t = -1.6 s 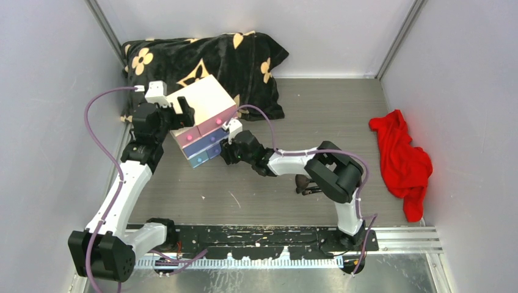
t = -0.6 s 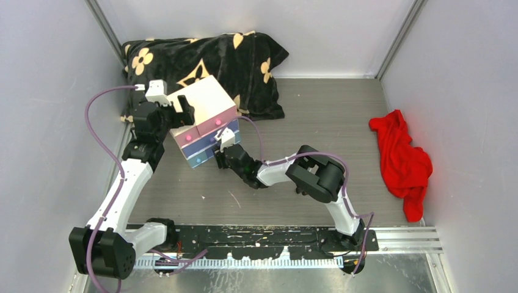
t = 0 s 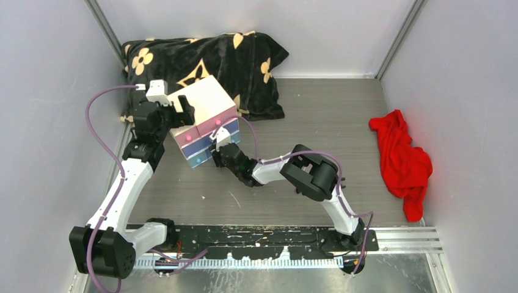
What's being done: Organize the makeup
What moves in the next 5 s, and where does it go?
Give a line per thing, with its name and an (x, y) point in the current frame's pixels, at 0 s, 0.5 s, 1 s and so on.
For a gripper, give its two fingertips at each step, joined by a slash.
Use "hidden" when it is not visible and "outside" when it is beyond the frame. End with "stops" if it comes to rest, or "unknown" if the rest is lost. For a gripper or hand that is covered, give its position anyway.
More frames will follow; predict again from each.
small purple drawer: (213, 151) (213, 151) (213, 151) (213, 151) (213, 151) (214, 151) (217, 153) (221, 157) (225, 160) stops
robot's right gripper: (213, 151)/(220, 147) (218, 154)/(220, 153) (226, 161)/(231, 157) (212, 152)/(219, 147) (213, 152)/(218, 148) (214, 151)/(218, 148) (221, 157)/(224, 155) (230, 168)/(234, 165) (237, 177)/(243, 172) (247, 167)/(256, 161) (279, 162)/(304, 155)

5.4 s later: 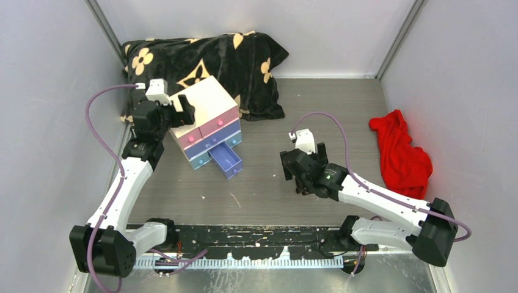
black fan brush: (314, 181) (314, 181) (314, 181) (314, 181) (314, 180) (314, 178) (311, 172) (305, 169) (283, 153) (253, 160) (239, 167)
robot's right gripper: (291, 166)/(316, 160) (304, 160)/(330, 159) (301, 177)/(324, 182) (306, 177)/(327, 188) (308, 167)/(327, 180) (308, 167)/(326, 180) (313, 168)/(319, 172) (305, 168)/(307, 169) (281, 146)/(283, 147) (247, 145)/(249, 144) (233, 159)/(235, 159)

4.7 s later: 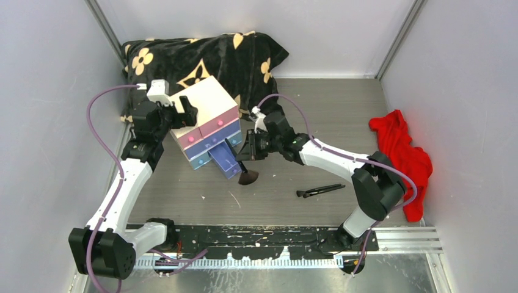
black fan brush: (241, 166) (236, 168) (231, 169) (226, 168) (228, 167) (228, 164) (226, 159) stops
robot's right gripper: (237, 158)/(239, 158) (230, 159)/(232, 159) (230, 172)/(232, 173) (222, 165)/(224, 165) (222, 162)/(224, 163) (229, 162)/(231, 163) (223, 155)/(225, 155) (221, 152)/(226, 154) (223, 149)/(230, 150) (233, 162)/(241, 161) (237, 171)/(244, 170)

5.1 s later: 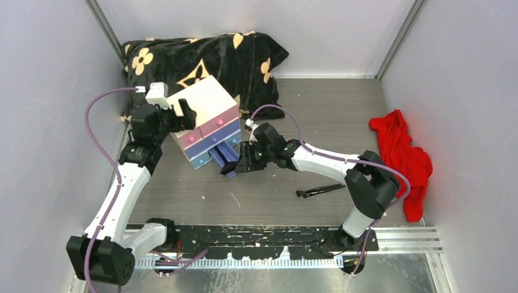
slim black makeup brush: (324, 191) (324, 191) (324, 191) (324, 191) (324, 191) (324, 191) (324, 191) (324, 190) (322, 183) (317, 173) (301, 168)
round-tipped black makeup brush: (318, 189) (318, 189) (318, 189) (318, 189) (318, 189) (318, 189) (318, 189) (318, 188) (312, 175) (304, 165) (303, 165)
robot's right gripper: (236, 171)/(242, 170) (231, 168)/(237, 168) (232, 168)/(233, 168) (228, 165)/(229, 165) (225, 164)/(229, 163) (243, 155)/(249, 154) (296, 181)/(303, 183) (312, 189)/(323, 196) (314, 180)/(321, 185) (313, 183)/(315, 184) (295, 161)/(297, 161)

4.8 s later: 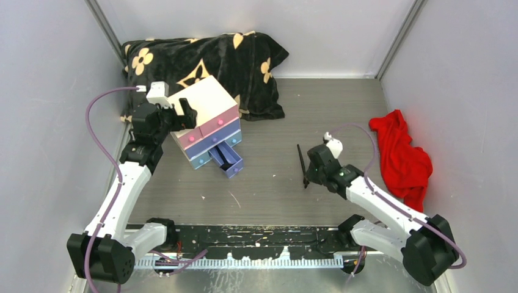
slim black makeup brush: (313, 169) (275, 164) (237, 160) (230, 163) (229, 162) (229, 161) (228, 155) stops
robot's right gripper: (308, 173)/(310, 174) (266, 162)/(268, 162) (238, 163)/(239, 163) (232, 169)/(234, 169) (226, 162)/(227, 162) (232, 167)/(233, 167) (228, 157)/(230, 158) (224, 158)/(230, 158) (234, 149)/(241, 149) (294, 166)/(303, 165) (300, 166)/(309, 164)

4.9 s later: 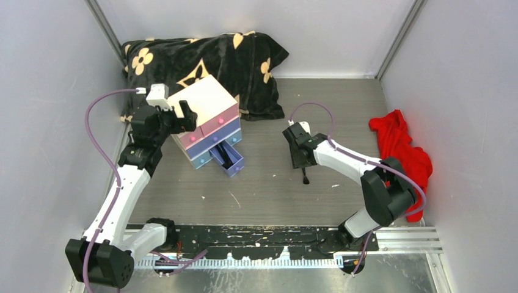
round-tipped black makeup brush: (303, 165) (302, 165) (296, 162) (266, 148) (239, 163) (231, 164) (231, 160) (230, 157) (227, 155) stops
robot's right gripper: (300, 165)/(308, 163) (301, 173)/(307, 172) (301, 174)/(302, 174) (268, 152)/(269, 152) (241, 169)/(242, 169) (234, 170)/(235, 170) (234, 163)/(234, 164) (234, 165)/(235, 165) (231, 162)/(232, 162) (230, 159)/(233, 160) (226, 145)/(232, 144)

